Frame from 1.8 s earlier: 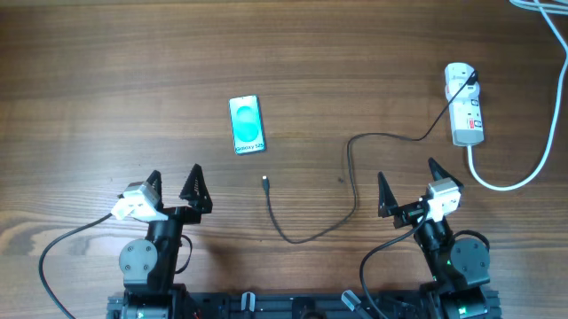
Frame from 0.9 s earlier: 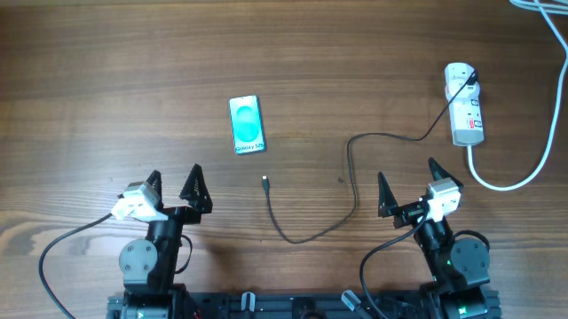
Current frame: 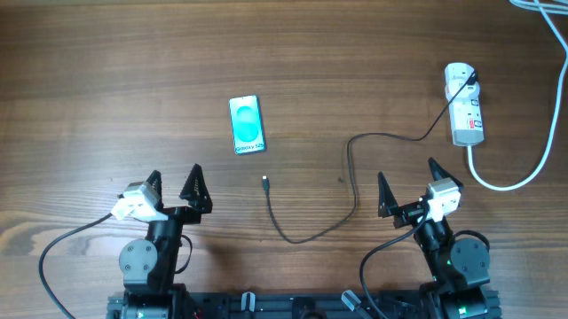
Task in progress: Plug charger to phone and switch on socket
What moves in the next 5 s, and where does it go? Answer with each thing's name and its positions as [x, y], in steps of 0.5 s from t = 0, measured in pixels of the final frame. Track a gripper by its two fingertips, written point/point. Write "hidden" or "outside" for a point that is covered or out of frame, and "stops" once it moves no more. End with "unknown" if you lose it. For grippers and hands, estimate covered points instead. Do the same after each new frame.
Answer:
robot's left gripper: [158, 172]/[197, 166] [158, 172]/[197, 166] [158, 172]/[197, 166] [158, 172]/[197, 166] [158, 172]/[197, 166] [158, 172]/[197, 166] [144, 169]/[182, 160] [104, 124]/[156, 110] [151, 62]/[196, 39] [212, 105]/[252, 93] [232, 133]/[270, 127]

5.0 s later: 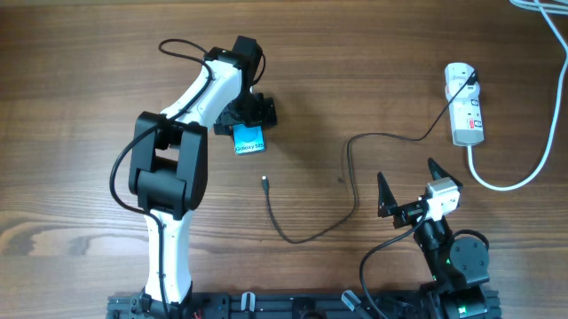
blue Galaxy phone: [247, 125] [245, 139] [253, 148] [260, 157] [256, 153] [251, 149] [248, 146] [249, 145] [252, 145] [257, 142] [260, 139]
robot's left gripper: [232, 133]/[270, 127] [233, 147]/[261, 143] [244, 150]/[283, 147] [243, 160]/[280, 156] [224, 150]/[257, 141] [233, 161]/[267, 153] [234, 148]/[268, 141] [233, 145]/[271, 135] [239, 150]/[276, 141] [241, 152]/[275, 143] [242, 142]/[280, 134]
robot's right gripper: [381, 174]/[427, 160] [381, 174]/[427, 160] [381, 174]/[427, 160] [381, 174]/[427, 160] [381, 174]/[427, 160] [381, 174]/[427, 160] [381, 174]/[427, 160] [381, 174]/[427, 160] [381, 174]/[427, 160] [382, 172]/[423, 163] [353, 178]/[385, 173]

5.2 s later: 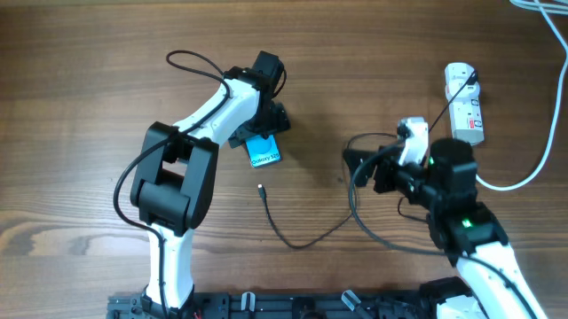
blue Galaxy phone: [260, 138] [258, 146] [265, 156] [277, 160] [285, 161] [288, 163] [284, 171] [285, 171] [284, 171] [281, 173] [280, 175]
robot's left gripper: [242, 142]/[279, 131] [245, 146]/[271, 137] [257, 158]/[279, 145] [275, 162]/[297, 151] [277, 160]/[298, 149] [284, 158]/[305, 145] [274, 156]/[298, 143] [265, 161]/[303, 161] [270, 158]/[308, 161] [266, 161]/[298, 163] [264, 172]/[297, 172]
robot's right gripper: [346, 153]/[379, 150] [343, 172]/[369, 176] [309, 162]/[337, 162] [273, 166]/[297, 165] [282, 164]/[297, 164] [289, 169]/[294, 169] [286, 168]/[297, 169] [304, 151]/[337, 153] [339, 143]/[372, 151] [341, 144]/[376, 152] [342, 146]/[376, 154]

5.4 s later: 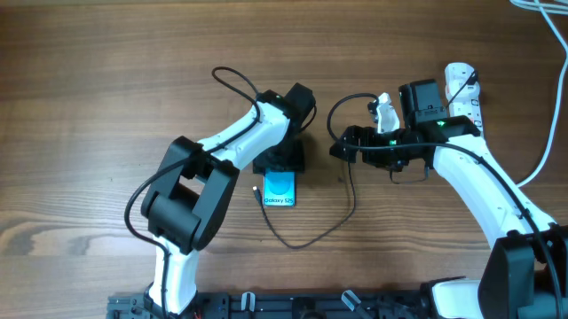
blue Galaxy phone: [280, 177] [292, 162] [302, 152] [301, 108] [290, 80] [277, 110] [264, 141] [260, 152] [266, 154] [258, 143] [205, 106]
robot's left gripper: [267, 172]/[293, 173] [279, 141]/[302, 132] [295, 144]/[317, 138] [282, 86]/[294, 77] [296, 66]/[296, 64] [296, 71]/[296, 71] [256, 128]/[258, 128] [257, 148]/[264, 148] [266, 151]/[273, 151] [266, 151]/[267, 151] [200, 96]/[200, 96]
robot's right gripper: [332, 151]/[364, 159] [291, 162]/[319, 163] [303, 159]/[304, 159] [303, 108]/[304, 108] [293, 86]/[293, 86] [290, 82]/[295, 84] [311, 142]/[343, 148] [299, 158]/[331, 159] [299, 157]/[331, 159] [306, 162]/[329, 162] [262, 177]/[299, 159]

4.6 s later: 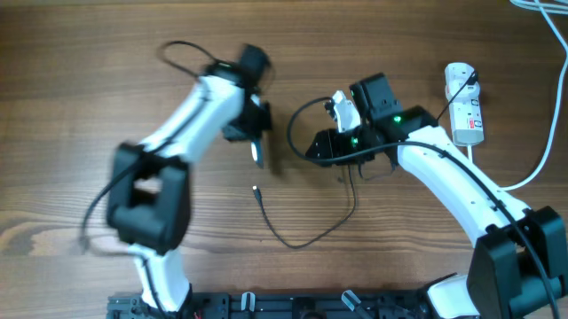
blue Galaxy phone: [256, 140] [193, 97] [203, 104] [221, 146] [178, 137] stops
black charger cable: [352, 177] [352, 177] [352, 177] [352, 177] [353, 177] [355, 174] [359, 162] [359, 161] [360, 165] stops
robot's left gripper: [258, 139]/[258, 139] [200, 97]/[200, 97] [211, 105]/[211, 105] [228, 145]/[228, 144] [187, 135]/[187, 135] stops
robot's right gripper: [307, 156]/[326, 156] [263, 175]/[301, 160] [262, 173]/[301, 159] [262, 172]/[300, 159] [241, 195]/[253, 190] [279, 191]/[280, 190] [277, 175]/[292, 171] [282, 165]/[288, 164] [286, 184]/[292, 182] [283, 181]/[292, 179] [290, 181]/[293, 180]

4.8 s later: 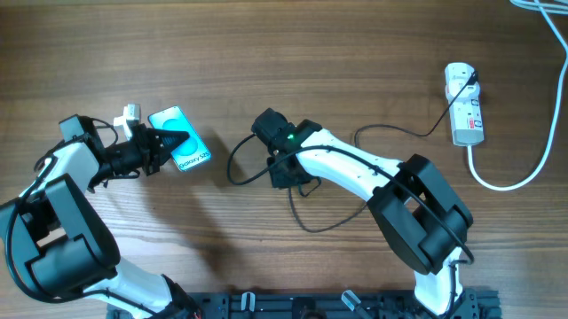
blue Galaxy phone: [178, 138] [178, 136] [183, 131] [196, 129] [210, 127] [218, 124] stops
black charger cable: [360, 167] [360, 166] [339, 172] [338, 169] [339, 165] [339, 161] [338, 159] [337, 158] [339, 158] [344, 161] [347, 164]
robot's left gripper: [187, 136]/[187, 136] [186, 133]/[186, 133] [185, 127]/[185, 127] [223, 123]/[223, 123] [229, 126]/[229, 126] [227, 120]/[227, 119] [227, 119]/[227, 119] [227, 119]/[227, 119] [227, 119]/[227, 119] [227, 119]/[227, 119] [226, 125]/[226, 125]
robot's right gripper: [287, 179]/[293, 178] [287, 181]/[287, 181] [229, 201]/[229, 200] [236, 187]/[236, 187] [234, 185]/[234, 185] [236, 179]/[237, 178] [235, 175]/[236, 175] [237, 173]/[238, 173] [239, 172]/[239, 172] [242, 166]/[242, 166] [257, 191]/[257, 191]

